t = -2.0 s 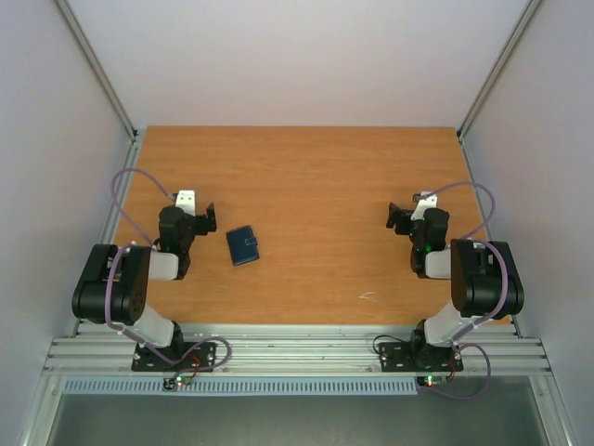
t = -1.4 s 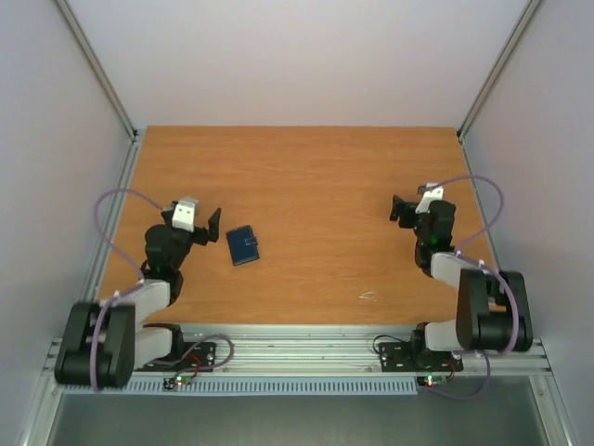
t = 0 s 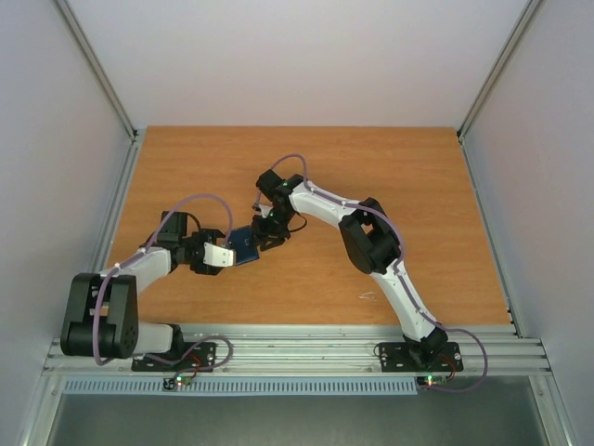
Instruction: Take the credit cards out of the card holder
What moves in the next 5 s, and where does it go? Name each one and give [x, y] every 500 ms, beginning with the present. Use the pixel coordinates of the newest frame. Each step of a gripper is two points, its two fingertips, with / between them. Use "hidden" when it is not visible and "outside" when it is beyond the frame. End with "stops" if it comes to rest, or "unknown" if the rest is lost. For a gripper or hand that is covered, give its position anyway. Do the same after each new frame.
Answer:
blue card holder: [242, 245] [244, 243] [246, 239] [252, 208] [257, 188] [256, 192] [263, 198] [267, 204] [267, 204] [256, 179] [248, 176]
robot's left gripper: [227, 237]/[225, 263] [236, 236]/[233, 260] [236, 227]/[237, 258] [240, 198]/[249, 228] [249, 189]/[252, 197] [245, 186]/[247, 190] [253, 198]/[254, 200] [258, 205]/[258, 207] [257, 193]/[258, 201] [257, 190]/[258, 192] [243, 180]/[245, 181]
robot's right gripper: [251, 248]/[260, 250] [248, 246]/[252, 247] [251, 239]/[251, 239] [262, 201]/[262, 201] [262, 192]/[262, 192] [275, 161]/[290, 171] [291, 213]/[306, 197] [281, 213]/[289, 201] [280, 208]/[280, 207] [271, 186]/[271, 186] [277, 170]/[291, 163]

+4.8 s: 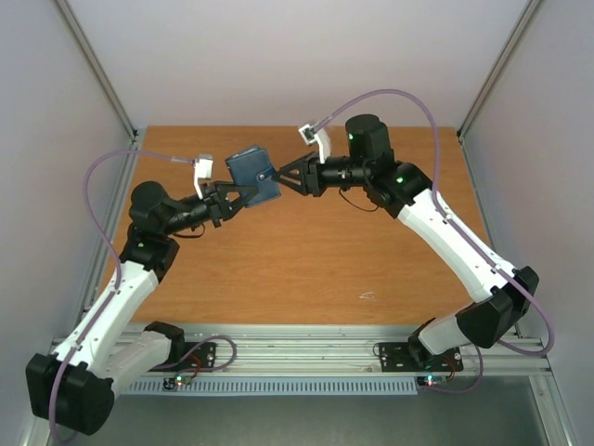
blue card holder: [252, 176] [239, 176] [236, 176] [236, 177] [240, 180] [254, 186] [260, 193] [263, 203] [264, 209] [279, 197] [275, 183]
robot's left gripper: [253, 186]/[254, 187] [236, 185]/[239, 185] [236, 186]/[239, 186] [236, 186]/[240, 187] [238, 188]/[242, 189] [253, 196]/[255, 198] [258, 201]/[260, 204] [261, 210]/[262, 215] [262, 217]/[262, 222] [253, 187]/[262, 204] [247, 185]/[271, 207]
robot's right gripper: [276, 175]/[282, 171] [257, 171]/[267, 165] [239, 183]/[248, 178] [243, 178]/[247, 175] [251, 177]/[251, 177] [300, 180]/[309, 175] [285, 185]/[296, 174] [287, 199]/[290, 189] [273, 212]/[275, 198] [280, 200]/[281, 198] [276, 180]/[279, 179]

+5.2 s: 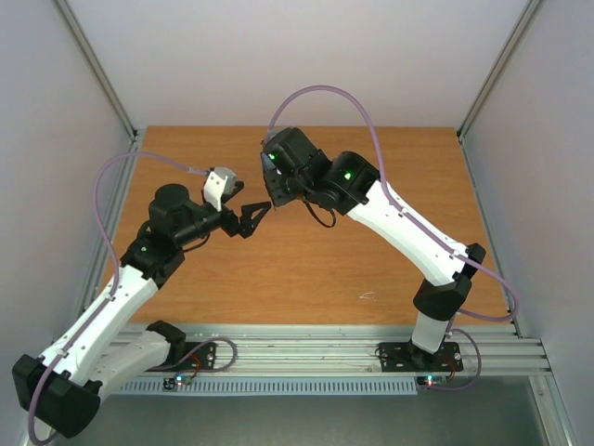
blue card holder: [272, 178] [267, 181] [263, 184] [259, 186] [254, 191] [256, 190] [257, 187] [259, 184] [254, 181] [252, 175] [252, 181]
robot's left gripper: [243, 184]/[269, 204] [243, 179]/[270, 201] [236, 179]/[259, 191] [248, 185]/[256, 192] [255, 192]/[256, 193] [255, 189]/[255, 189] [255, 189]/[255, 189] [245, 178]/[261, 197] [241, 177]/[263, 198] [239, 177]/[263, 196] [244, 184]/[250, 187]
robot's right gripper: [276, 178]/[278, 177] [273, 178]/[275, 177] [269, 179]/[271, 178] [279, 187]/[281, 187] [274, 193]/[279, 189] [284, 196]/[292, 187] [273, 194]/[281, 187] [273, 190]/[274, 189] [267, 190]/[268, 189] [268, 183]/[270, 182] [269, 190]/[270, 189]

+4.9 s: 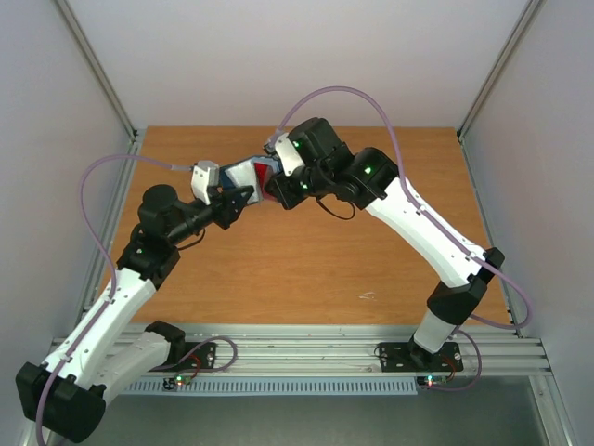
blue card holder: [252, 180] [252, 184] [243, 186] [244, 199] [252, 195] [275, 177] [277, 180] [248, 200] [244, 200] [246, 197] [245, 192]
white card with red circles: hidden hidden hidden [246, 203] [261, 201] [286, 181] [287, 183] [259, 204] [257, 205] [261, 203] [260, 198]
red card with dark stripe: [267, 182] [265, 182] [251, 187] hidden hidden hidden hidden hidden hidden hidden hidden
robot's left gripper: [241, 182]/[251, 187] [247, 188]/[248, 188] [229, 193]/[230, 194] [228, 203]/[229, 204] [241, 201]/[242, 202] [212, 189]/[227, 190] [236, 193]/[244, 198] [244, 195]/[247, 197] [245, 194]/[249, 201] [248, 193]/[249, 195] [246, 190]/[246, 190]
robot's right gripper: [268, 188]/[270, 187] [281, 188]/[292, 182] [271, 192]/[286, 180] [250, 196]/[269, 188] [263, 207]/[278, 195] [281, 196]/[282, 196] [291, 199]/[292, 198] [266, 212]/[267, 212] [265, 213]/[266, 212] [269, 212]/[270, 211] [271, 204]/[271, 202]

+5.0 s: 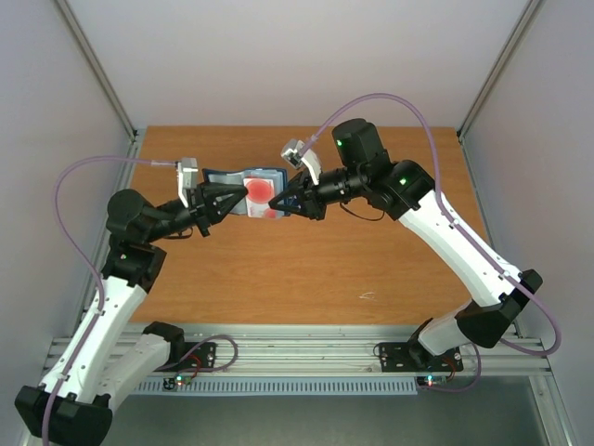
blue card holder: [245, 192] [250, 196] [252, 196] [252, 199] [255, 197] [275, 193] [312, 186] [336, 187] [335, 192] [310, 193] [283, 195]
white card with red circles: [260, 198] [264, 203] [264, 203] [264, 205] [263, 204] [257, 217] [243, 252] [236, 262] [238, 253] stops
red card with dark stripe: hidden hidden hidden hidden hidden [288, 194] [323, 187] [347, 189] [345, 194] [321, 195] [293, 197]
robot's left gripper: [246, 190]/[246, 190] [248, 195]/[248, 195] [248, 194]/[248, 194] [248, 197]/[248, 197] [248, 195]/[248, 195] [247, 198]/[247, 198] [248, 257]/[249, 257] [241, 254]/[241, 254] [251, 232]/[245, 249] [243, 178]/[261, 208] [253, 193]/[274, 203]
robot's right gripper: [271, 204]/[271, 202] [272, 202]/[274, 196] [276, 202]/[277, 199] [278, 204]/[280, 196] [281, 198]/[281, 198] [298, 194]/[298, 194] [345, 180]/[345, 180] [356, 191]/[357, 190] [359, 195]/[360, 194] [347, 189]/[347, 189] [303, 197]/[304, 197]

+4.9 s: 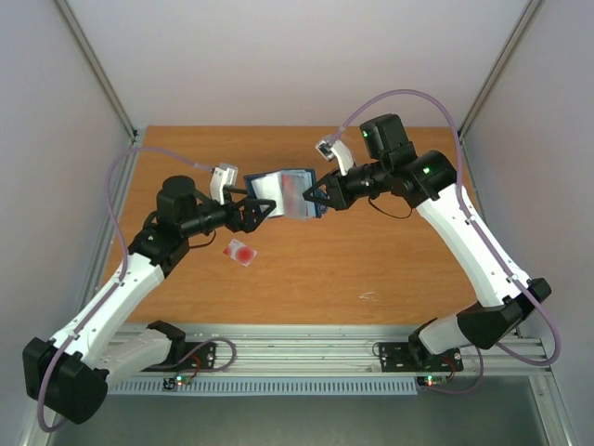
blue card holder: [284, 194] [274, 203] [273, 202] [269, 200] [272, 201] [270, 202] [302, 188] [296, 205] [268, 203] [262, 195] [264, 189]
red card with dark stripe: [293, 196] [287, 204] [292, 203] [286, 203] [285, 203] [284, 203] [316, 189] [305, 204] [279, 205] [275, 198] [278, 193]
robot's left gripper: [253, 193]/[274, 204] [268, 204]/[268, 204] [268, 205]/[269, 206] [263, 190]/[272, 213] [267, 199]/[267, 200] [267, 198]/[267, 199] [240, 185]/[253, 190] [261, 195]/[268, 203] [260, 200]/[268, 207] [261, 192]/[267, 201] [265, 189]/[265, 190]
robot's right gripper: [306, 196]/[306, 196] [299, 206]/[302, 203] [282, 196]/[284, 193] [279, 193]/[279, 192] [278, 192]/[284, 185] [288, 201]/[297, 190] [318, 187]/[318, 187] [309, 202]/[310, 202] [282, 204]/[283, 204] [283, 197]/[283, 196] [286, 191]/[286, 191]

